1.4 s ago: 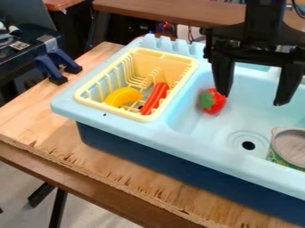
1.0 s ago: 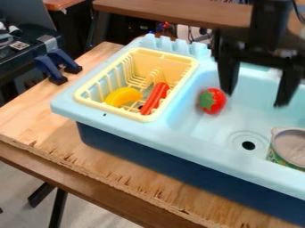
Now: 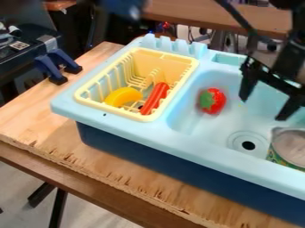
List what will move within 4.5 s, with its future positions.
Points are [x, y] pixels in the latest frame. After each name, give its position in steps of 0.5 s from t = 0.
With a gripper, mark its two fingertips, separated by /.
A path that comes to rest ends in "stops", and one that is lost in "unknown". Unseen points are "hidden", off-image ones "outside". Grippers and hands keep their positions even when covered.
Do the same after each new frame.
red toy strawberry: [213, 101] [213, 101] [213, 101] [213, 101] [212, 101] [216, 101] [216, 101] [265, 96] [303, 121] [303, 122]
robot gripper: [243, 101]/[278, 119] [238, 96]/[271, 116] [215, 98]/[247, 119] [211, 85]/[240, 105] [208, 89]/[236, 109] [200, 95]/[227, 113] [200, 101]/[224, 116] [245, 100]/[273, 111] [287, 129]/[303, 137] [284, 127]/[303, 136]

